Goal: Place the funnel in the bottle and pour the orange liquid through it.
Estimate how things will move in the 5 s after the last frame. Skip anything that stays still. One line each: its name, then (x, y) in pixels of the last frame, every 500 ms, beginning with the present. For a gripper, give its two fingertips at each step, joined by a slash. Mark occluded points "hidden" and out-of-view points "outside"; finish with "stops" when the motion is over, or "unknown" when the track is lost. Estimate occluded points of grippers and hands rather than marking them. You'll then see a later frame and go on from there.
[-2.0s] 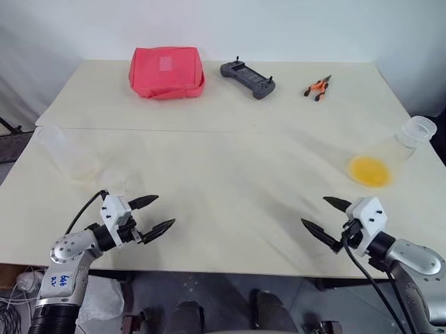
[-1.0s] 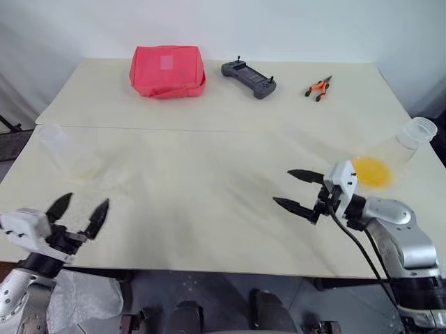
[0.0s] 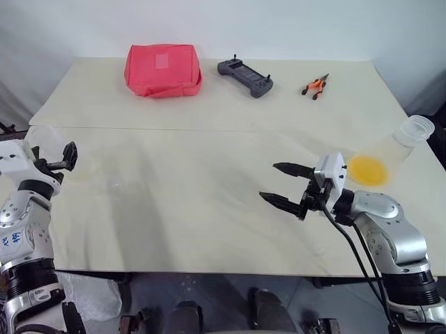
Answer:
translucent conical flask: (63, 154) (63, 154) (74, 126) (176, 130) (230, 160) (257, 188) stops
clear plastic funnel: (107, 183) (98, 197) (102, 198) (100, 199) (101, 199) (105, 198) (104, 199) (105, 198) (104, 199) (105, 198) (101, 200)
clear plastic carafe: (388, 152) (388, 152) (393, 155) (391, 153) (392, 154) (396, 155) (395, 154) (397, 156) (394, 155) (395, 157) (392, 154)
left gripper: (38, 146)/(73, 141) (40, 142)/(69, 132) (51, 112)/(82, 108) (171, 110)/(189, 120) (234, 133)/(246, 156) (262, 159)/(270, 192) (239, 153)/(243, 181) (160, 150)/(178, 173) (93, 192)/(127, 205) (47, 205)/(98, 205) (75, 196)/(110, 196)
right gripper: (272, 165)/(259, 192) (269, 157)/(256, 186) (276, 155)/(263, 184) (301, 164)/(285, 193) (319, 173)/(299, 200) (325, 177)/(302, 204) (320, 184)/(301, 214) (302, 185)/(291, 222) (269, 202)/(268, 244) (263, 203)/(266, 244) (265, 194)/(266, 235)

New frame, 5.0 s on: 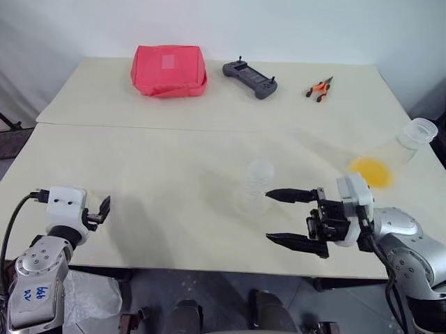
clear plastic funnel: (101, 200) (102, 198) (135, 141) (189, 125) (222, 134) (229, 148) (238, 154) (256, 159) (262, 160) stops
left gripper: (75, 196)/(110, 196) (92, 192)/(97, 192) (132, 132)/(136, 134) (192, 119)/(195, 121) (229, 137)/(231, 141) (235, 152)/(237, 155) (240, 155)/(241, 159) (256, 149)/(256, 153) (256, 141)/(258, 145) (225, 119)/(229, 138) (197, 152)/(201, 183)
right gripper: (265, 194)/(266, 235) (268, 187)/(267, 228) (277, 175)/(270, 215) (293, 166)/(281, 203) (311, 170)/(295, 203) (312, 173)/(294, 205) (314, 173)/(295, 206) (315, 176)/(295, 208) (321, 168)/(299, 202) (346, 170)/(315, 196) (405, 186)/(360, 192)

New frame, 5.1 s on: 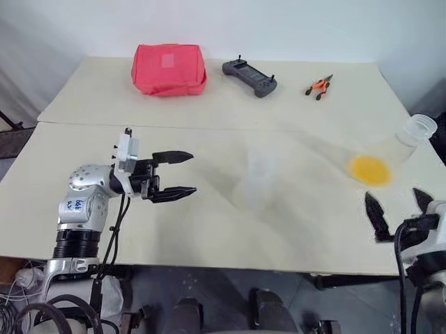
clear plastic carafe: (392, 152) (386, 149) (384, 147) (378, 143) (345, 126) (327, 116) (321, 117) (316, 122) (312, 119) (313, 111) (311, 105)
left gripper: (194, 157)/(197, 189) (194, 157)/(197, 191) (192, 151)/(197, 187) (186, 145)/(191, 180) (181, 151)/(184, 185) (186, 156)/(187, 189) (190, 156)/(191, 188) (194, 156)/(194, 188) (197, 156)/(196, 187) stops
right gripper: (413, 188)/(367, 191) (432, 147)/(388, 148) (420, 124)/(381, 123) (410, 120)/(375, 122) (364, 105)/(329, 113) (316, 97)/(295, 123) (297, 100)/(284, 134) (285, 112)/(279, 144) (275, 119)/(274, 149) (274, 114)/(274, 144) (271, 114)/(272, 141)

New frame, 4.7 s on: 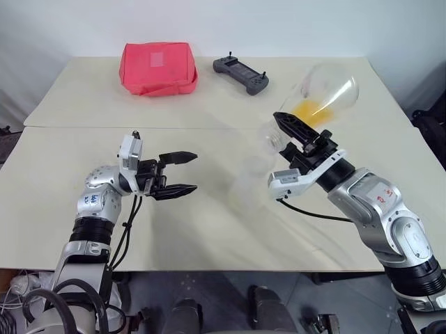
clear plastic carafe: (313, 107) (310, 104) (307, 101) (305, 98) (305, 97) (307, 94) (307, 91) (306, 90) (320, 104) (319, 136) (331, 140)
left gripper: (198, 156)/(198, 186) (199, 156)/(199, 187) (200, 157)/(199, 187) (200, 157)/(199, 187) (200, 156)/(199, 186) (200, 158)/(199, 189) (201, 159)/(200, 191) (202, 159)/(201, 191) (203, 157)/(202, 187) (204, 152)/(207, 182) (201, 148)/(210, 174)
right gripper: (273, 113)/(273, 141) (269, 114)/(271, 141) (267, 114)/(270, 141) (265, 114)/(269, 139) (264, 113)/(268, 138) (266, 112)/(270, 136) (265, 113)/(270, 136) (264, 114)/(269, 137) (293, 97)/(282, 131) (345, 106)/(312, 112) (348, 113)/(313, 118)

